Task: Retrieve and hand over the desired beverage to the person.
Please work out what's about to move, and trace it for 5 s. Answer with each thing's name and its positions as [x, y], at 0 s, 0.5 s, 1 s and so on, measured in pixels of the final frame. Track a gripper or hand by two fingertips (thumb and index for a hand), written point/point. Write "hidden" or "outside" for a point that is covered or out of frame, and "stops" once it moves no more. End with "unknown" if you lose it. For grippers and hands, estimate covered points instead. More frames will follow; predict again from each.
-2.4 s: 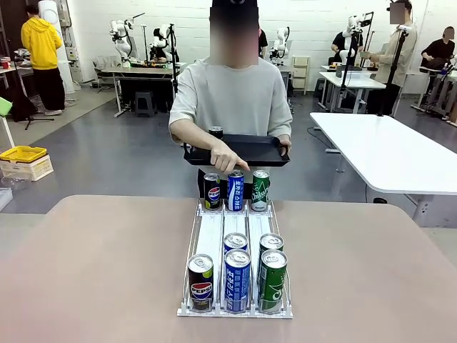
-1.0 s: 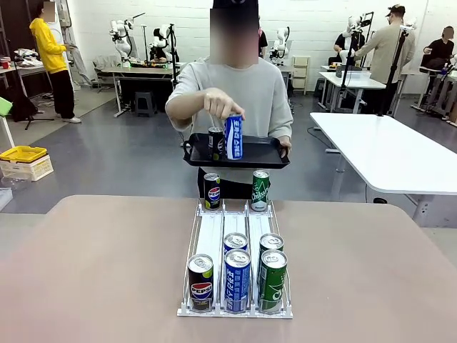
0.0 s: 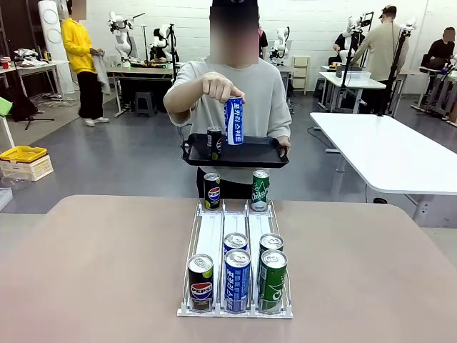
blue Pocari Sweat can: [233, 121] [237, 154] [236, 184] [236, 188] stops
hand on the left: [231, 96]/[245, 102] [234, 132]/[247, 136] [234, 164]/[247, 168] [233, 164]/[247, 166] [220, 158]/[235, 163] [178, 141]/[182, 160] [184, 140]/[180, 154] [184, 140]/[181, 154] outside outside outside
robot's left gripper: [7, 112]/outside [7, 112]/outside [7, 112]/outside [7, 112]/outside [7, 112]/outside [13, 114]/[4, 120] [105, 139]/[83, 139] [191, 181]/[147, 177] [228, 208]/[182, 205] [231, 206]/[185, 203] [238, 216]/[192, 211]

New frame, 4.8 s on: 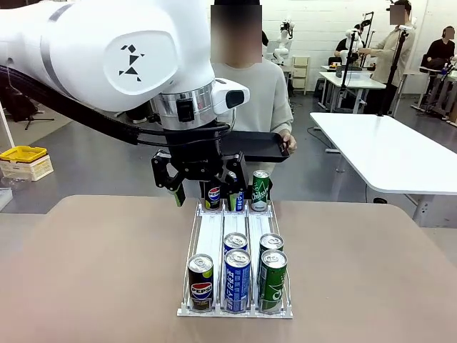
hand on the right: [286, 138]/[288, 150] [287, 136]/[289, 148] [287, 136]/[289, 148] [287, 137]/[288, 149] [287, 139]/[288, 150] [288, 134]/[287, 145] [290, 129]/[286, 140] stops
robot's left gripper: [231, 206]/[184, 203] [263, 250]/[215, 242] [268, 250]/[222, 250] [265, 259]/[221, 258] [263, 261]/[219, 259] [263, 259]/[220, 258] [260, 257]/[218, 255] [260, 257]/[217, 254] stops

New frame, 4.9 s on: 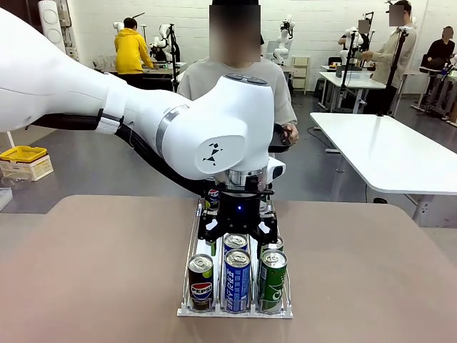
blue Pocari Sweat can: [237, 281] [237, 281] [237, 281] [237, 281] [236, 281] [233, 275] [229, 260] [225, 245] [224, 218] [228, 170] [228, 173]
blue Pocari Sweat can: [235, 262] [235, 262] [235, 262] [235, 262] [235, 262] [236, 265] [237, 271] [239, 277] [239, 280] stops
hand on the left: outside outside outside outside outside outside outside outside [177, 127]/[177, 140] [176, 126]/[177, 139] [164, 129]/[170, 140]
robot's left gripper: [258, 256]/[216, 253] [253, 259]/[212, 255] [256, 263]/[215, 260] [257, 266]/[215, 264] [242, 266]/[225, 265] [240, 266]/[229, 265] [242, 265]/[227, 264] [244, 252]/[218, 250] [238, 185]/[208, 182] [244, 147]/[211, 145] [244, 149]/[212, 148]

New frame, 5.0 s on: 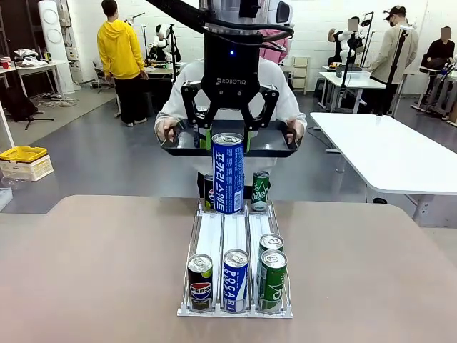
blue Pocari Sweat can: [228, 173] [228, 174] [228, 174] [228, 170] [232, 152] [236, 147] [238, 160] [240, 166] [241, 167] [242, 167] [249, 163]
black serving tray: [229, 139] [228, 157] [227, 175] [227, 180] [227, 179] [225, 179] [223, 178] [223, 178] [225, 178] [226, 177] [233, 173]
black Pepsi can: [202, 131] [199, 147] [196, 164] [194, 169] [194, 168] [193, 168] [190, 167] [191, 168] [192, 168] [194, 168] [203, 164]
hand on the left: [164, 129]/[170, 140] [157, 145]/[164, 157] [151, 161]/[159, 173] [150, 165]/[158, 178] [149, 165]/[158, 177] [147, 166]/[156, 178] [145, 166]/[154, 177] [145, 166]/[154, 178] [147, 165]/[156, 178] [150, 164]/[158, 176] [160, 160]/[167, 173]
hand on the right: [296, 127]/[289, 141] [299, 144]/[294, 160] [302, 161]/[298, 178] [303, 166]/[299, 185] [303, 165]/[299, 183] [301, 165]/[296, 183] [299, 164]/[294, 182] [300, 164]/[295, 183] [301, 163]/[296, 182] [301, 162]/[297, 181] [303, 157]/[300, 176]
robot's left gripper: [244, 149]/[212, 148] [244, 149]/[212, 148] [244, 149]/[212, 148] [244, 149]/[212, 147] [245, 131]/[219, 129] [248, 130]/[225, 128] [249, 144]/[227, 142] [252, 150]/[229, 148] [254, 150]/[228, 148] [259, 146]/[223, 143] [264, 137]/[225, 133]

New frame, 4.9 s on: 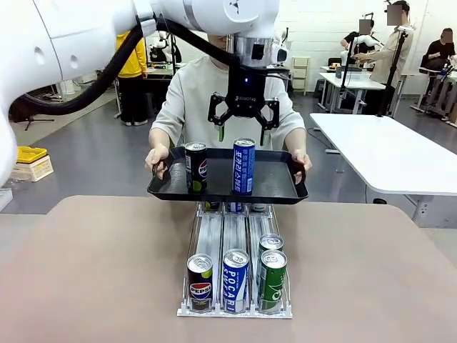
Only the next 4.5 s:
blue Pocari Sweat can: [243, 166] [273, 149] [302, 132] [329, 119] [348, 121] [368, 123] [385, 127] [399, 136] [403, 144] [404, 145]
black serving tray: [228, 176] [256, 160] [284, 145] [311, 133] [333, 135] [355, 137] [375, 141] [391, 150] [395, 157] [395, 159]
black Pepsi can: [196, 167] [232, 152] [268, 137] [304, 126] [336, 128] [369, 131] [395, 136] [410, 147] [415, 155] [416, 156]
hand on the left: [152, 162]/[160, 175] [190, 151]/[195, 163] [227, 139]/[230, 151] [266, 131]/[267, 142] [312, 138]/[311, 147] [357, 145]/[354, 153] [393, 153]/[389, 160] [414, 166]/[411, 173] [421, 176]/[420, 183] [420, 177]/[422, 184]
hand on the right: [302, 161]/[298, 180] [306, 143]/[311, 160] [311, 126]/[324, 140] [317, 113]/[335, 124] [329, 116]/[337, 125] [342, 120]/[340, 125] [355, 124]/[347, 128] [368, 132]/[360, 136] [372, 138]/[364, 143] [373, 139]/[365, 144]
robot's left gripper: [261, 144]/[223, 140] [249, 112]/[202, 100] [125, 151]/[85, 138] [99, 173]/[60, 168] [101, 173]/[61, 167] [101, 173]/[61, 167] [100, 173]/[61, 167] [19, 130]/[8, 129] outside outside

